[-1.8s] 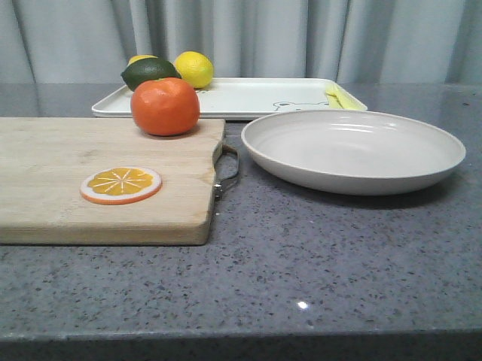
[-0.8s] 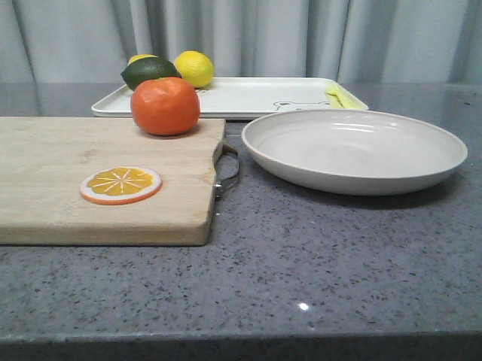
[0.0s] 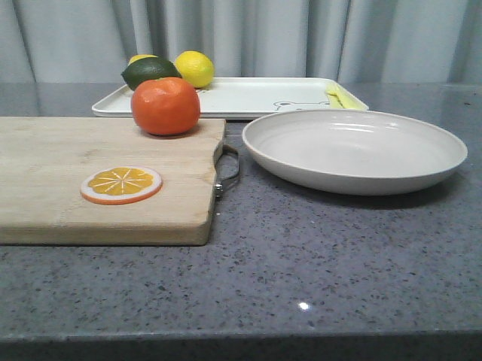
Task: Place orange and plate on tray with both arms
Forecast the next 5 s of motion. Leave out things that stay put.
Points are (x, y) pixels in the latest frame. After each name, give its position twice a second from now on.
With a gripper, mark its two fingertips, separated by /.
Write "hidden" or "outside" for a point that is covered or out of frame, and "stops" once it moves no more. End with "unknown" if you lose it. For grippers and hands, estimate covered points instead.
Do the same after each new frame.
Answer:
whole orange: (165, 107) (165, 107) (165, 107) (165, 107) (165, 107) (165, 107) (162, 106) (160, 105) (228, 91) (313, 98) (341, 130)
robot's left gripper: outside outside outside outside (114, 31)/(167, 22) (141, 87)/(191, 79) (140, 90)/(189, 83) (147, 90)/(182, 86) (189, 58)/(222, 52) (324, 90)/(364, 87) (323, 104)/(374, 100)

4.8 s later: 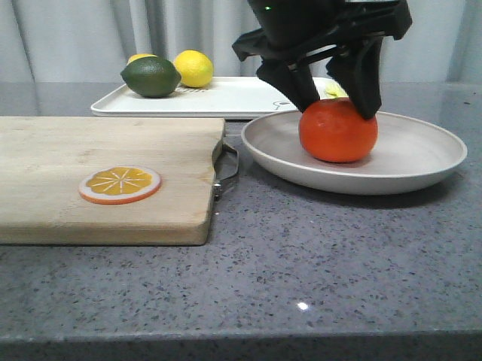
whole orange: (338, 130) (345, 131) (345, 131) (345, 131) (345, 131) (345, 131) (345, 131) (344, 128) (320, 106) (284, 64) (261, 71)
round off-white plate: (354, 151) (354, 151) (354, 151) (354, 151) (354, 151) (354, 151) (354, 151) (354, 148) (328, 123) (289, 80) (265, 82)
robot's left gripper: (324, 110)/(365, 108) (325, 84)/(382, 78) outside outside outside stops
robot's right gripper: outside outside outside outside outside (441, 98)/(475, 102) (426, 138)/(455, 141) (448, 139)/(451, 139) (422, 98)/(425, 99) (367, 66)/(370, 67) (329, 77)/(331, 78)

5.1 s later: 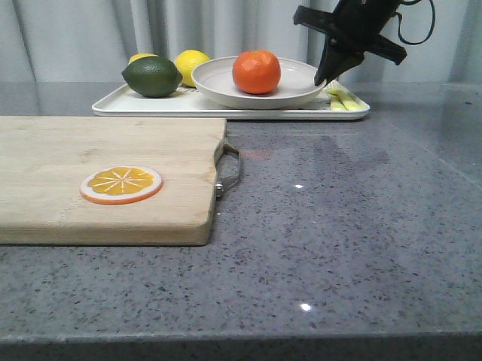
whole orange: (256, 72) (254, 78) (252, 82) stops
round off-white plate: (260, 83) (256, 88) (254, 92) stops
robot's right gripper: (326, 82)/(328, 83) (320, 91)/(325, 93) (319, 74)/(330, 79) (341, 56)/(341, 56) outside outside outside outside stops

